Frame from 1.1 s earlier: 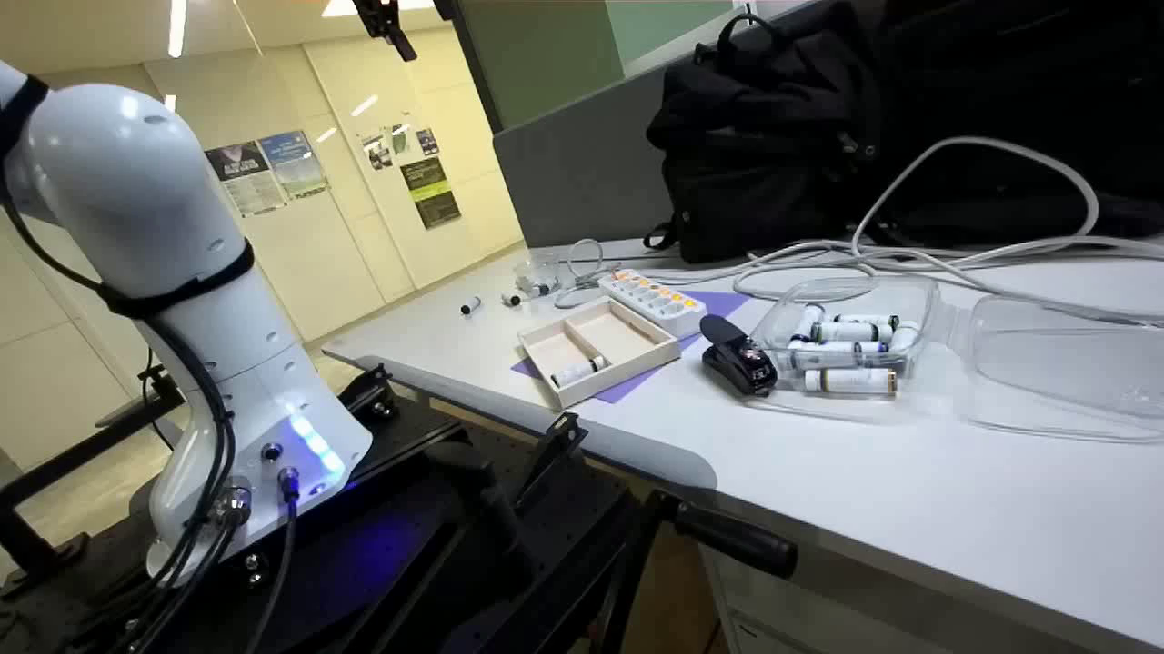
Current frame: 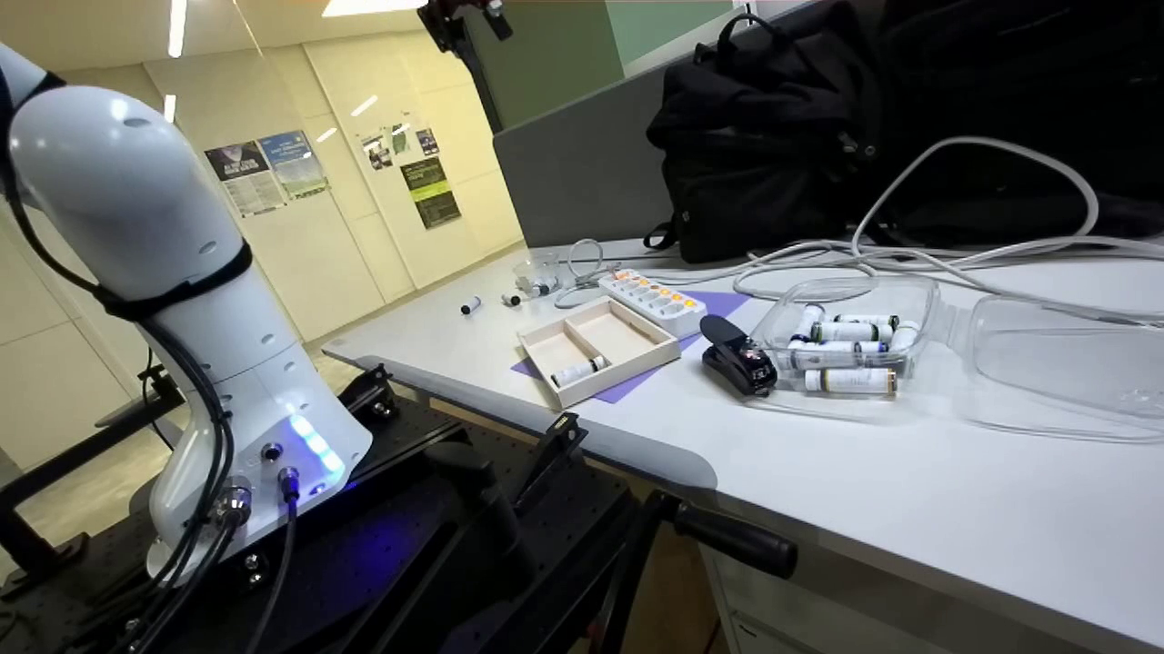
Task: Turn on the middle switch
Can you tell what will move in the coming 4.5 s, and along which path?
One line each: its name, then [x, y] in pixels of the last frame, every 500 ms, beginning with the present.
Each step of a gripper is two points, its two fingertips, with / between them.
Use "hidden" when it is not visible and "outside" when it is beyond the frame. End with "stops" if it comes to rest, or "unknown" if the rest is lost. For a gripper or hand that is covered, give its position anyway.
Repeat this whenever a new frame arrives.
gripper: [510, 36]/[482, 68] [592, 121]/[560, 135] [602, 125]/[569, 138] [629, 179]/[609, 181] [649, 232]/[646, 232] [659, 261]/[659, 261] [663, 270]/[663, 270] [664, 277]/[664, 277] stops

